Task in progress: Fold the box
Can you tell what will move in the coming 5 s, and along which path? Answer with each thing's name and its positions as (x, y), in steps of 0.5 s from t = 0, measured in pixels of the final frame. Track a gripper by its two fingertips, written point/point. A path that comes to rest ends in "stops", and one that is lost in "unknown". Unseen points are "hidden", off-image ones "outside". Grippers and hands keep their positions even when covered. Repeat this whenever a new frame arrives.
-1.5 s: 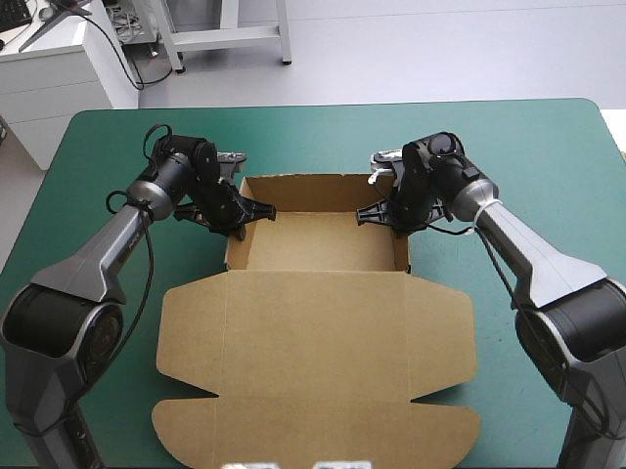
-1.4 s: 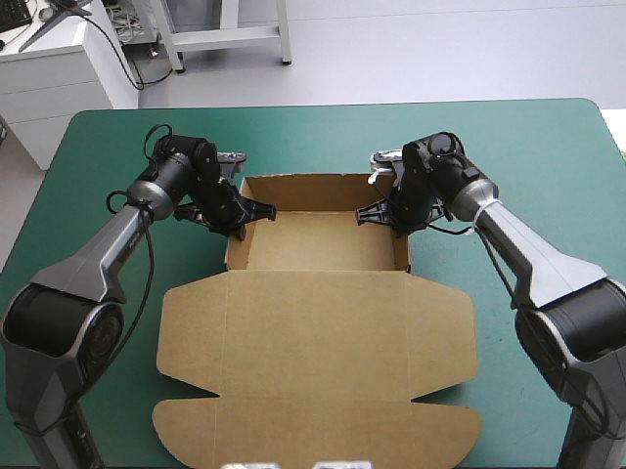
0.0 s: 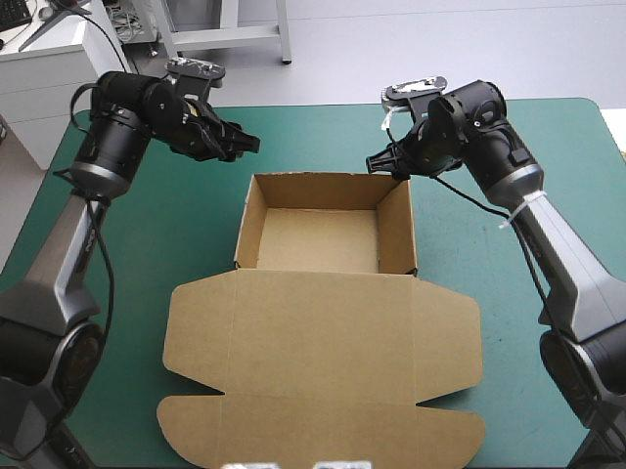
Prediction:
brown cardboard box with lid: (323, 322) (323, 322) (323, 322) (325, 322) (400, 307) (476, 292) (547, 278) stops
left gripper: (212, 156)/(232, 159) (148, 170)/(174, 176) (105, 297)/(137, 305) (99, 393)/(130, 403) (101, 399)/(132, 408) (103, 404)/(135, 414) (106, 409)/(137, 419) stops
right gripper: (397, 179)/(415, 175) (396, 192)/(420, 187) (392, 222)/(419, 216) (394, 239)/(412, 235) outside outside outside outside outside (568, 387)/(602, 387) (543, 421)/(577, 418)

